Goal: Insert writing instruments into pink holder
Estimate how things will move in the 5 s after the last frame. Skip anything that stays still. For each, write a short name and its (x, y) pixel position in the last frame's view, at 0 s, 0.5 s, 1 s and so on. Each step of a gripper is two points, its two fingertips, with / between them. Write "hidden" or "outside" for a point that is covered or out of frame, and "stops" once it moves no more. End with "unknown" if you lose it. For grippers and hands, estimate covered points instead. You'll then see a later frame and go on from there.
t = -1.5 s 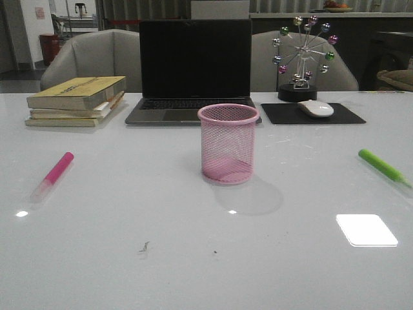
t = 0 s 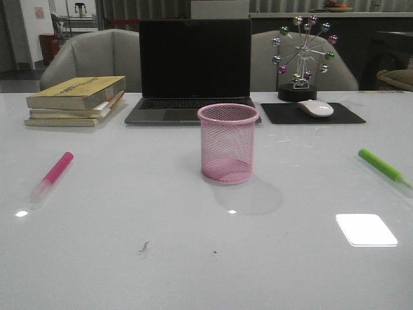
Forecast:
robot's right gripper: outside outside outside outside outside outside outside outside outside (400, 54)/outside (369, 129)/(399, 130)

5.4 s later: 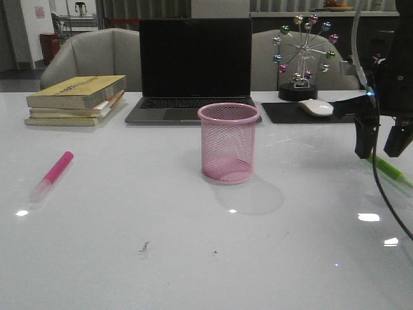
green highlighter pen: (386, 169) (385, 154) (384, 139) (378, 103) (346, 15) (286, 39) (240, 98) (235, 108) (222, 134) (226, 134) (230, 134)
robot's right gripper: (364, 157)/(392, 157) (360, 169)/(385, 169) (360, 168)/(378, 168) (361, 86)/(379, 86) outside (264, 0)/(282, 3) (228, 68)/(244, 68) (227, 69)/(245, 70) (250, 8)/(275, 11) outside outside

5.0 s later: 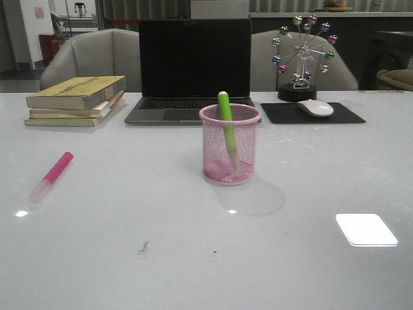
pink highlighter pen: (53, 176) (53, 176) (53, 176) (53, 176) (53, 176) (53, 176) (53, 176) (52, 176) (44, 178) (55, 156) (112, 67)
robot's left gripper: outside outside outside outside (5, 11)/(13, 9) (48, 111)/(62, 108) (57, 140)/(78, 139) (55, 165)/(75, 165) (60, 165)/(72, 165) (65, 164)/(77, 163) (106, 45)/(117, 44)

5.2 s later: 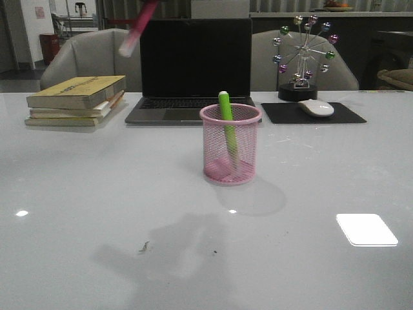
pink highlighter pen: (142, 21) (219, 36) (243, 87) (240, 110) (232, 131) (230, 134) stops
robot's left gripper: outside outside (249, 66)/(262, 66) (244, 67)/(266, 67) outside outside outside outside outside stops

